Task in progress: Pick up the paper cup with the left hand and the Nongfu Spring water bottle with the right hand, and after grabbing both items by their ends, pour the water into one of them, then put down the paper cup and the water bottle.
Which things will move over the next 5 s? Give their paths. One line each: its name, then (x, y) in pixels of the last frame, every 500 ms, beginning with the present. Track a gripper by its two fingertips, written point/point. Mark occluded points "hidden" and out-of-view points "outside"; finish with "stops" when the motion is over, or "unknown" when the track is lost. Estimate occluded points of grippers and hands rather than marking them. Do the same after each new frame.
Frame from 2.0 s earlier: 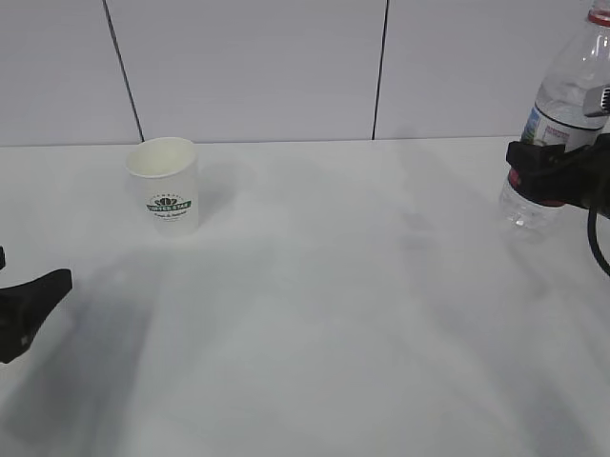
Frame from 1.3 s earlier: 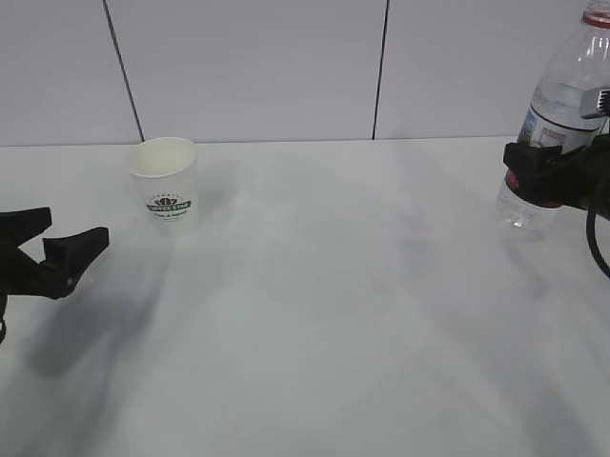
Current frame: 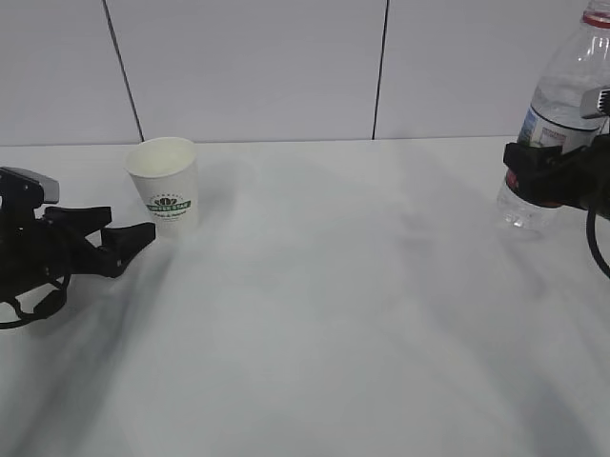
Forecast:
white paper cup with green logo: (166, 185) (166, 185) (166, 185) (166, 185) (174, 183) (173, 179) (172, 177) (172, 176) (175, 177) (173, 174) (161, 169)
robot's left gripper: (118, 215)/(155, 229) (146, 217)/(184, 233) (146, 214)/(185, 229) (149, 214)/(187, 226) (166, 203)/(203, 216) (167, 204)/(205, 216) (170, 193)/(207, 203) (172, 186)/(208, 195) (175, 188)/(206, 197) (179, 185)/(209, 194) (168, 186)/(200, 196)

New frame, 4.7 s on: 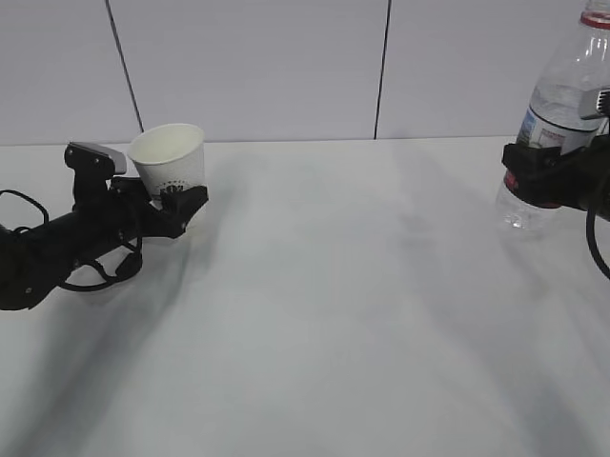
white paper cup with green logo: (172, 171) (154, 166) (138, 162) (121, 183) (102, 203) (90, 217) (106, 232) (123, 251) (145, 274) (169, 288) (198, 276)
clear plastic water bottle: (557, 123) (555, 128) (558, 135) (572, 154) (586, 166) (599, 171) (599, 176) stops
robot's left gripper: (175, 184)/(205, 193) (162, 180)/(194, 189) (145, 174)/(180, 184) (131, 189)/(167, 199) (108, 241)/(146, 251) (96, 227)/(136, 240) (117, 240)/(153, 260) (137, 257)/(168, 285) (153, 275)/(178, 311) (185, 293)/(206, 336) (216, 281)/(239, 326)
robot's right gripper: (508, 155)/(546, 149) (506, 159)/(544, 152) (510, 163)/(549, 155) (512, 200)/(551, 193) (533, 194)/(575, 187) (546, 206)/(589, 199) (543, 208)/(586, 199) stops

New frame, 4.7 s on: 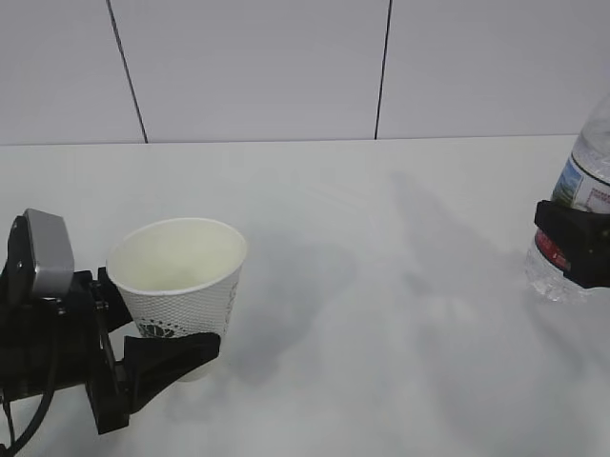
white paper cup with green logo: (178, 292) (214, 263) (261, 261) (301, 263) (328, 274) (382, 276) (383, 281) (387, 289) stops
clear plastic water bottle: (598, 178) (598, 178) (598, 178) (598, 178) (598, 178) (595, 178) (586, 176) (563, 161) (552, 133) (541, 104) (537, 90)
robot's left gripper: (193, 295)/(216, 337) (231, 264)/(254, 307) (275, 276)/(297, 323) (309, 271)/(333, 317) (334, 273)/(359, 322) (382, 285)/(409, 341) (383, 287)/(409, 343) (386, 295)/(411, 354) stops
robot's right gripper: (540, 211)/(582, 201) (540, 211)/(582, 201) (540, 211)/(582, 201) (540, 211)/(582, 201) (540, 211)/(582, 201) (540, 211)/(582, 201) (526, 217)/(567, 202) (498, 210)/(536, 185) (482, 169)/(516, 135) (485, 154)/(517, 112) (486, 141)/(516, 96)

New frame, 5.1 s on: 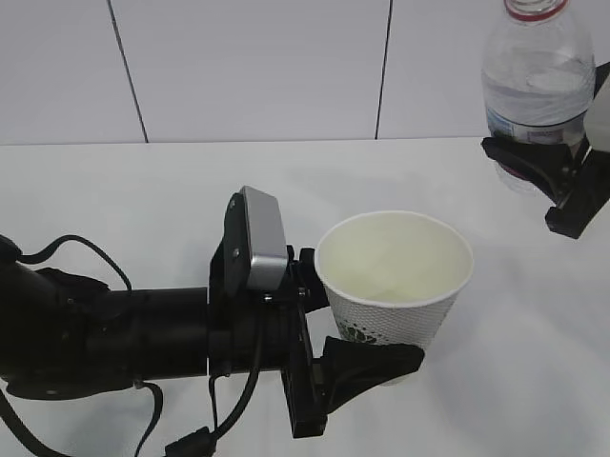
white paper cup with green logo: (392, 289) (401, 297) (400, 294) (399, 292) (399, 290) (397, 287) (396, 285) (394, 281) stops
clear plastic water bottle: (537, 89) (498, 104) (498, 107) (503, 95) (507, 89) (509, 85) (510, 86) (513, 82) (516, 80) (517, 84) (518, 86)
robot's left gripper: (392, 296)/(417, 356) (399, 303)/(425, 365) (397, 299)/(424, 359) (396, 297)/(423, 357) (396, 297)/(423, 356) (395, 294)/(422, 351) (393, 291)/(421, 347) (393, 289)/(420, 344) (390, 284)/(419, 337) stops
robot's right gripper: (486, 142)/(515, 97) (461, 161)/(486, 112) (465, 160)/(486, 108) (481, 131)/(506, 77) (494, 118)/(518, 63) (495, 109)/(520, 53) (500, 105)/(523, 48) (503, 94)/(526, 37) (508, 88)/(529, 30) stops

